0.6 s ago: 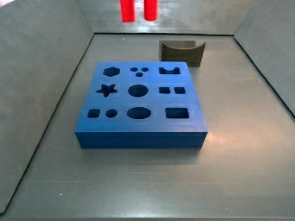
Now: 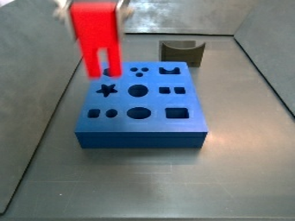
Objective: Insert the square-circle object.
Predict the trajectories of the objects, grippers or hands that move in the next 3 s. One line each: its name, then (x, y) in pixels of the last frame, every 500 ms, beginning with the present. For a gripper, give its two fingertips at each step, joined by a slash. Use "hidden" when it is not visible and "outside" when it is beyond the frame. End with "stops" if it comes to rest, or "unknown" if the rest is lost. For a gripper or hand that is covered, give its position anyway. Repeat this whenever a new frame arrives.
red two-pronged square-circle peg: (98, 37) (100, 75) (99, 89) (96, 89) (99, 93) (100, 101) (101, 106)
gripper: (111, 39)/(83, 39) (112, 74)/(87, 74) (113, 87)/(90, 88) (105, 87)/(82, 86) (112, 97)/(91, 96) (110, 103)/(90, 102) (111, 107)/(91, 107)

